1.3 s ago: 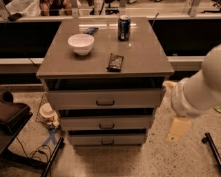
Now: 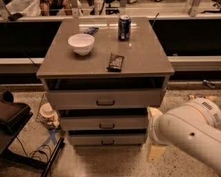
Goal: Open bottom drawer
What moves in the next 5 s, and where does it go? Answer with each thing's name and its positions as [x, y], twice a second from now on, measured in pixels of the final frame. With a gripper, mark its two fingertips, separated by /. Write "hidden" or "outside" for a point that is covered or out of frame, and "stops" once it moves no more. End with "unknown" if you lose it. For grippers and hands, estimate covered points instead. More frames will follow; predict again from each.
robot gripper: [148, 109]/[151, 160] [140, 119]/[143, 165] [136, 128]/[138, 169] [130, 130]/[133, 168] [128, 130]/[132, 168] [120, 134]/[124, 169] [116, 140]/[120, 173] [112, 141]/[116, 172] [109, 141]/[113, 171] stops

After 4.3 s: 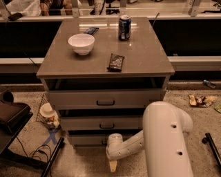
grey drawer with black handle: [107, 138] [107, 138] [107, 138] [107, 138] [107, 138] [107, 139] [107, 142] [107, 143] stops
robot gripper: [109, 141]/[113, 171] [109, 141]/[113, 171] [109, 141]/[113, 170] [108, 140]/[111, 166] [108, 142]/[109, 159] [108, 145]/[109, 154] [108, 150]/[109, 154] [109, 152]/[109, 156] [109, 153]/[109, 157] stops

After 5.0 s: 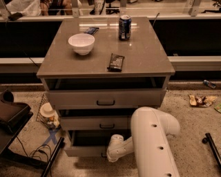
robot gripper: [109, 154]/[110, 158] [110, 155]/[110, 158] [110, 155]/[111, 159] [113, 158]/[114, 161] [123, 164]/[124, 167] [130, 162]/[131, 166] [133, 161]/[133, 165] [130, 153]/[131, 156] [128, 145]/[129, 148] [128, 141]/[128, 144] [128, 138]/[129, 142]

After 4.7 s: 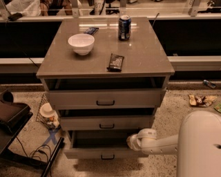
grey drawer with black handle: [107, 145] [107, 145] [107, 145] [107, 145] [107, 145] [107, 148] [107, 150] [107, 152] [107, 153] [107, 153] [107, 155]
robot gripper: [127, 139]/[128, 143] [129, 137]/[130, 141] [129, 138]/[129, 142] [127, 140]/[128, 144] [126, 142]/[126, 146] [128, 149]/[129, 152] [131, 155]/[132, 158] [133, 159]/[134, 162] [132, 158]/[133, 161] [130, 155]/[131, 159] [130, 160]/[131, 164]

